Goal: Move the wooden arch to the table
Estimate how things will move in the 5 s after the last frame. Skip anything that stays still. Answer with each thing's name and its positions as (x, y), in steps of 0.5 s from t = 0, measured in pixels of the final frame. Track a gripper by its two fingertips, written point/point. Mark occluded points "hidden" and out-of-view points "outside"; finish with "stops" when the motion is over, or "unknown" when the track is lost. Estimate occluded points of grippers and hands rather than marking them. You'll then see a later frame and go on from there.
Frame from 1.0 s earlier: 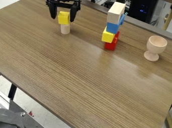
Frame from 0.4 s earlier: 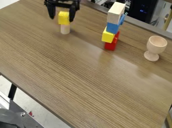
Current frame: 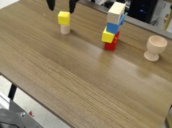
plain wooden block: (116, 13) (116, 13) (116, 13) (116, 13) (116, 13) (116, 13) (116, 13) (113, 12) (116, 9) (104, 4) (93, 16)
blue arch block: (116, 23) (116, 23) (116, 23) (116, 23) (116, 23) (116, 23) (116, 23) (115, 23) (119, 24) (123, 19) (123, 18)
black robot gripper: (52, 10)/(71, 13) outside outside outside (103, 3)/(124, 7) (106, 5)/(127, 9) (105, 10)/(126, 14) (106, 14)/(121, 17) (109, 11)/(124, 15) (97, 5)/(111, 8) (86, 17)/(99, 20)

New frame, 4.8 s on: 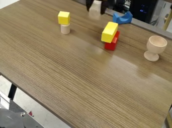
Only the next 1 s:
plain wooden block: (96, 9) (90, 23) (89, 25)
black robot gripper: (88, 11)/(102, 14) (83, 24)/(96, 27) (81, 27)/(97, 30)

